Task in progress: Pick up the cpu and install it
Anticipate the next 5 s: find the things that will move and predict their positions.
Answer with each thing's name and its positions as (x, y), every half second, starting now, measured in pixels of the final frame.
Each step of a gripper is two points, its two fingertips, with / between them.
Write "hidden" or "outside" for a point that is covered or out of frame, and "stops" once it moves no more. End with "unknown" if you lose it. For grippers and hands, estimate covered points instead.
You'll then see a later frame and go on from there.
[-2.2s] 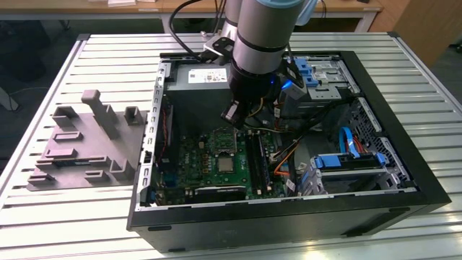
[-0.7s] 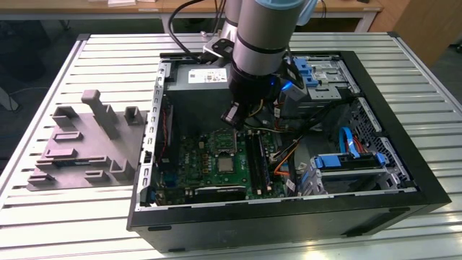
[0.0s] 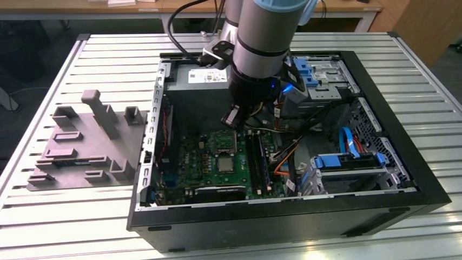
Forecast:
metal CPU socket cover: (224, 142) (224, 143) (224, 143) (224, 144) (224, 145) (224, 146) (225, 152) (225, 160) (225, 165) stops
gripper: (239, 131)/(239, 132) (240, 132)/(239, 133) (239, 134)/(239, 134) (239, 135)/(239, 135) (239, 137)/(239, 137) (239, 138)/(239, 138) (239, 139)/(239, 139) (240, 140)/(239, 140) (240, 141)/(240, 141) (240, 143)/(239, 143) (238, 145)/(238, 145)

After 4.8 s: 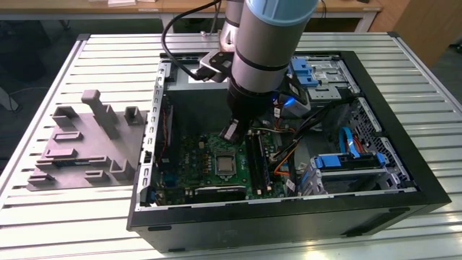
gripper: (239, 144)/(239, 144) (236, 145)/(236, 146) (234, 146)/(234, 146) (234, 146)/(234, 146) (234, 146)/(233, 146) (236, 146)/(236, 146) (240, 145)/(240, 145) (242, 143)/(242, 144) (243, 141)/(243, 141) (245, 138)/(245, 139) (248, 138)/(248, 138)

